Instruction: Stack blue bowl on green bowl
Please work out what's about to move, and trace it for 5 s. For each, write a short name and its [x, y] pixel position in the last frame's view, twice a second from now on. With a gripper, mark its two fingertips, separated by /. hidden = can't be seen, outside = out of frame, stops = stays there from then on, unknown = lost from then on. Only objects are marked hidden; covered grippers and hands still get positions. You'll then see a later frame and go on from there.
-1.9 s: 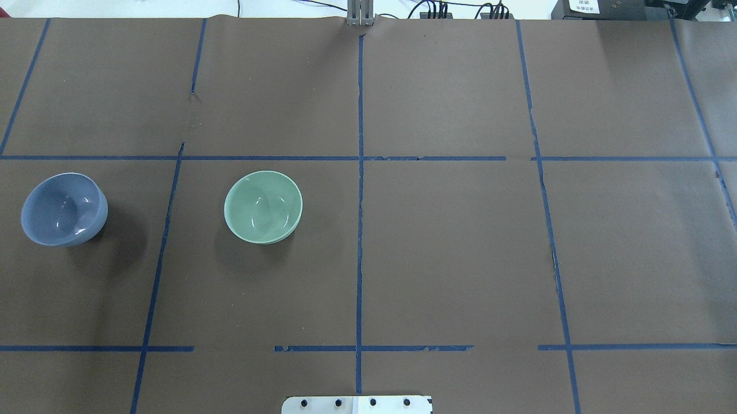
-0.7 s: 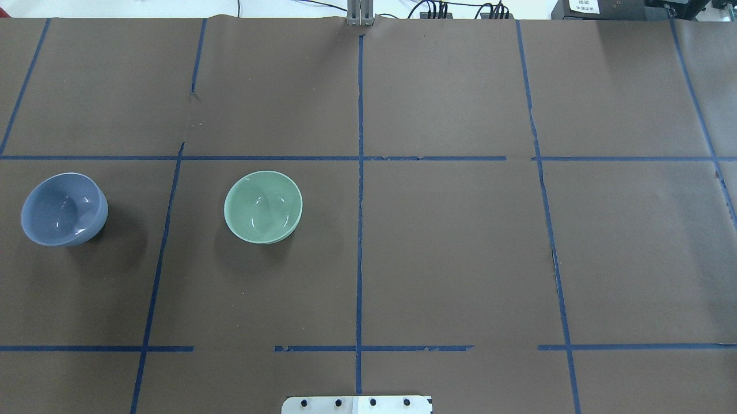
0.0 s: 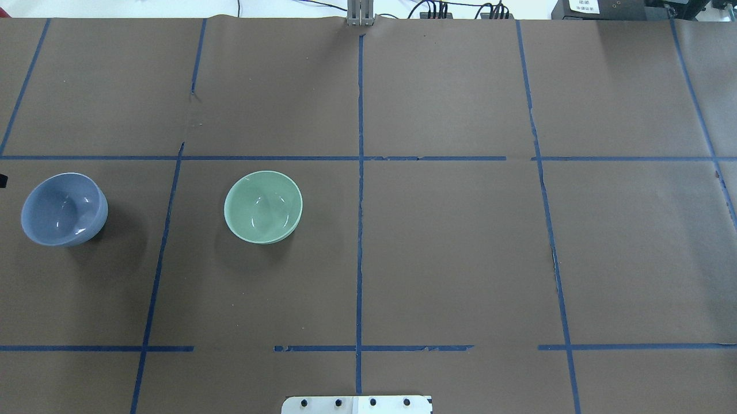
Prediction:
blue bowl: [64, 209] [64, 209] [64, 209] [63, 216] [35, 212] [41, 177] [81, 158] [192, 173] [222, 183] [251, 193] [258, 198]
black robot gripper: [6, 182]/[0, 190] [42, 208]/[10, 215] [46, 216]/[11, 222] [33, 215]/[22, 218] [1, 209]/[0, 212] [2, 180]/[0, 183] [40, 164]/[35, 168] [156, 183]/[144, 186] [188, 193]/[176, 195] [219, 202]/[208, 205] [229, 203]/[208, 207]

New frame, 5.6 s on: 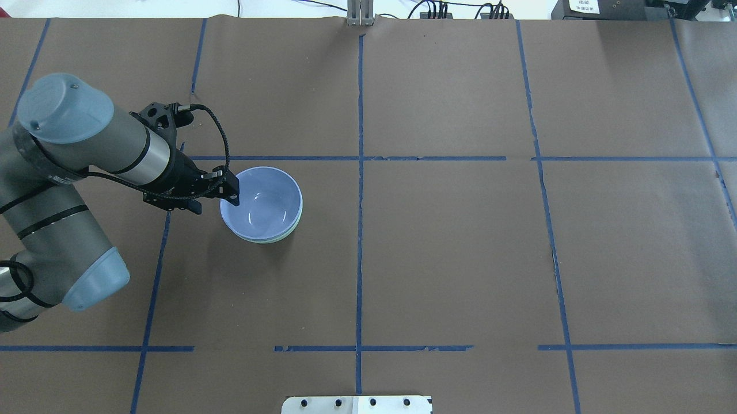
black robot gripper: [237, 201]/[200, 209] [154, 167]/[114, 174] [70, 133]/[27, 139] outside outside outside outside outside outside outside outside

